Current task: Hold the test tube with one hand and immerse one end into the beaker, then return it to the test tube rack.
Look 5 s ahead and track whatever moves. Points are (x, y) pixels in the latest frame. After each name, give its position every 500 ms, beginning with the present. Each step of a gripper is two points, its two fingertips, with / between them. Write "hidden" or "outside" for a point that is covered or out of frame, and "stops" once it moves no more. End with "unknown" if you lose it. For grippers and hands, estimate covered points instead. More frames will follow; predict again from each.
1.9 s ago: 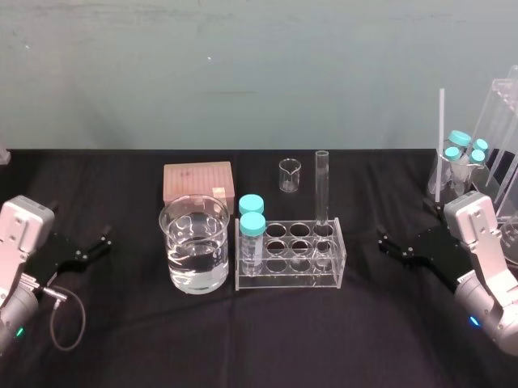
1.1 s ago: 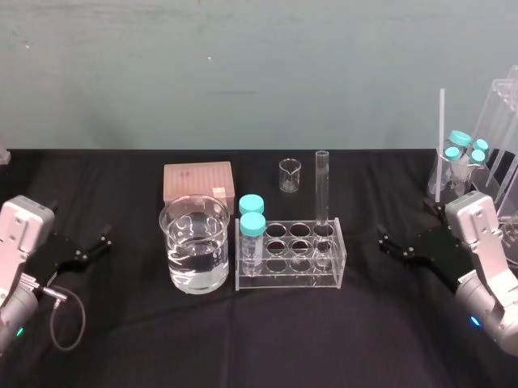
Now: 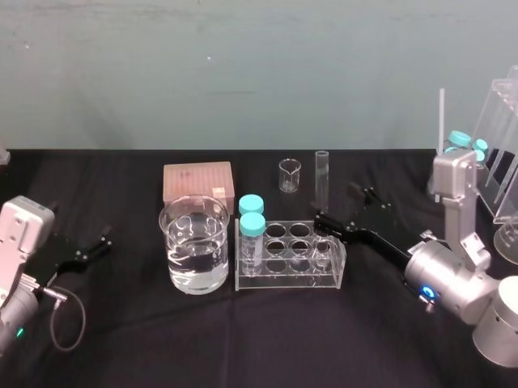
glass test tube: (321, 205) (321, 205) (321, 205) (321, 205) (321, 205) (324, 205) (316, 204) (321, 201) (325, 190) (335, 154) (355, 132)
robot's right gripper: (308, 202)/(344, 185) (296, 183)/(332, 166) (294, 187)/(330, 169) (297, 185)/(328, 169) (305, 181)/(320, 174) (310, 180)/(318, 175) (302, 177)/(310, 173) (306, 174)/(315, 170) (311, 162)/(320, 157) (324, 125)/(333, 120) (349, 96)/(359, 91)

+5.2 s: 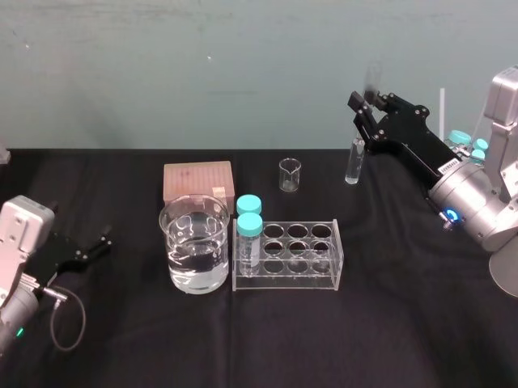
glass test tube: (363, 123) (362, 125) (361, 129) (356, 127) (315, 114) (233, 128) (200, 163) (198, 185) (198, 191) (196, 188) (192, 186)
robot's right gripper: (352, 93)/(362, 89) (350, 96)/(360, 92) (349, 99)/(359, 94) (351, 103)/(360, 99) (302, 77)/(311, 71) (205, 99)/(213, 91) (173, 135)/(180, 127) (178, 164)/(184, 156) (178, 171)/(184, 163) (174, 169)/(181, 161) (171, 166)/(177, 158)

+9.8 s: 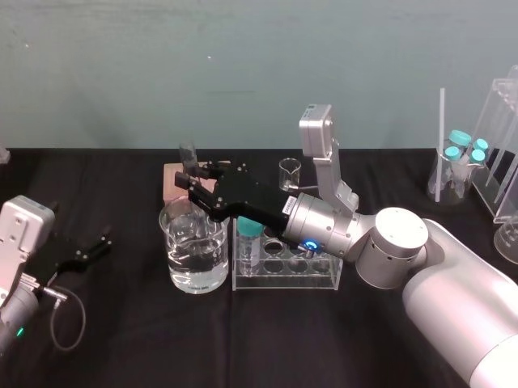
glass test tube: (196, 194) (196, 193) (195, 183) (242, 148) (290, 113) (333, 135) (338, 164) (334, 175) (329, 181) (326, 188) (325, 194)
robot's right gripper: (174, 175)/(181, 167) (174, 174)/(181, 166) (174, 162)/(180, 154) (185, 110)/(192, 100) (272, 81)/(281, 74) (324, 109)/(333, 104) (328, 141)/(337, 137) (319, 144)/(327, 140) (317, 150)/(326, 146) (315, 158)/(324, 154) (314, 166)/(323, 162)

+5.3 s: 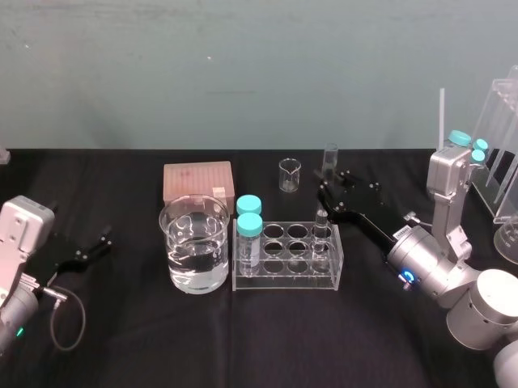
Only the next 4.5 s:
robot's right gripper: (313, 171)/(321, 167) (311, 174)/(319, 170) (312, 179)/(321, 174) (311, 182)/(319, 178) (310, 182)/(320, 177) (300, 185)/(327, 172) (348, 152)/(390, 136) (400, 184)/(444, 176) (389, 193)/(432, 184) (390, 192)/(433, 183)

